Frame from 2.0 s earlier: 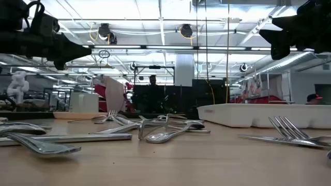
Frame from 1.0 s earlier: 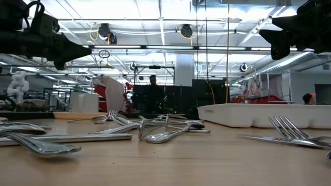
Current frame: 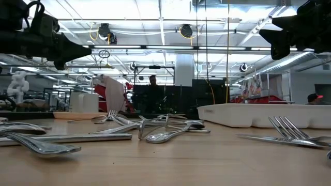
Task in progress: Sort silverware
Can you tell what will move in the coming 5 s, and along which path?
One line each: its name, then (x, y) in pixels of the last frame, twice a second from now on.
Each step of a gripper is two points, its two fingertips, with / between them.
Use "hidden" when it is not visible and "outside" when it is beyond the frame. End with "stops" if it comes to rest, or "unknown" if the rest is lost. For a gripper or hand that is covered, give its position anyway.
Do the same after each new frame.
robot's left gripper: (91, 53)/(91, 53) (91, 53)/(91, 53) (91, 42)/(91, 42) (89, 31)/(89, 30) (89, 32)/(89, 32) outside outside outside stops
robot's right gripper: (272, 21)/(260, 31) (271, 15)/(260, 28) (266, 6)/(259, 20) outside/(266, 8) outside/(271, 5) outside (262, 6)/(259, 16) outside outside outside outside

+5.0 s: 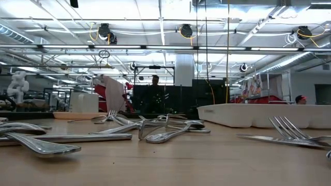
silver knife: hidden hidden hidden (320, 105) (299, 75) (258, 83) (249, 99) (248, 107) hidden hidden hidden
robot's right gripper: outside outside outside outside (298, 75)/(298, 75) (240, 74)/(240, 74) (242, 103)/(242, 103) (249, 113)/(249, 113) (254, 116)/(254, 116) (252, 116)/(257, 117) (237, 106)/(243, 108)

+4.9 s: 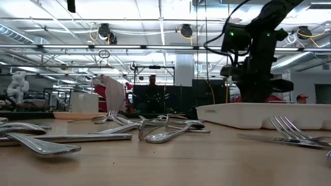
robot's left gripper: outside outside outside (104, 7)/(104, 7) (104, 9)/(104, 9) (103, 11)/(103, 11) stops
robot's right gripper: (244, 112)/(250, 113) (208, 65)/(211, 68) (176, 62)/(179, 64) (152, 95)/(157, 97) (154, 110)/(160, 111) (152, 117)/(157, 117) (155, 120)/(157, 120) (156, 118)/(156, 118) (154, 96)/(154, 96) (150, 103)/(154, 105) (153, 119)/(157, 119)

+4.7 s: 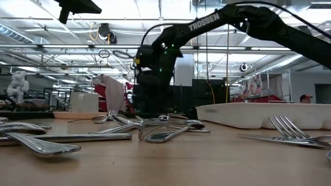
silver fork: (160, 119) (161, 116) (161, 114) (161, 111) (162, 115) (163, 118) (163, 118) (180, 95) (197, 72) (225, 82) hidden
robot's left gripper: (102, 13)/(103, 13) (102, 14)/(103, 13) (102, 14)/(103, 13) (102, 13)/(103, 13) (102, 14)/(103, 13) (102, 16)/(102, 16) (101, 19)/(101, 19) (101, 19)/(101, 19) (101, 19)/(101, 19) (101, 19)/(101, 19) (94, 32)/(94, 32)
robot's right gripper: (149, 114)/(155, 116) (156, 119)/(159, 119) (158, 119)/(158, 119) (158, 108)/(158, 108) (163, 86)/(163, 86) (160, 108)/(164, 109) (158, 121)/(162, 121) (161, 120)/(161, 120) (190, 74)/(190, 74) (222, 88)/(222, 88) (237, 95)/(237, 95)

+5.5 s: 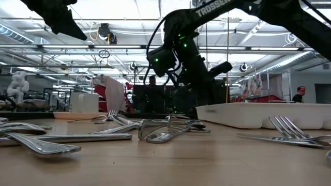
robot's right gripper: (215, 108)/(215, 108) (218, 110)/(218, 110) (231, 116)/(231, 115) (228, 117)/(233, 113) (201, 89)/(207, 87) (174, 87)/(175, 87) (199, 91)/(199, 91) (262, 105)/(262, 105) (297, 105)/(297, 105) (305, 111)/(305, 111) (291, 111)/(291, 111)

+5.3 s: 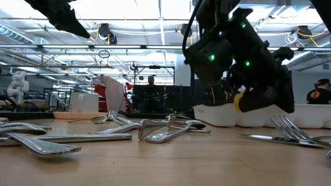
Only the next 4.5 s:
robot's left gripper: (90, 38)/(90, 38) (92, 37)/(92, 37) (92, 36)/(92, 36) (93, 36)/(94, 36) (97, 39)/(97, 38) (98, 40)/(98, 40) (98, 40)/(98, 40) (103, 26)/(103, 26) (82, 25)/(81, 25) (75, 31)/(74, 31)
robot's right gripper: (291, 109)/(291, 109) (285, 84)/(285, 84) outside outside outside outside outside (223, 54)/(224, 54) (174, 41)/(180, 50) (154, 95)/(172, 103)

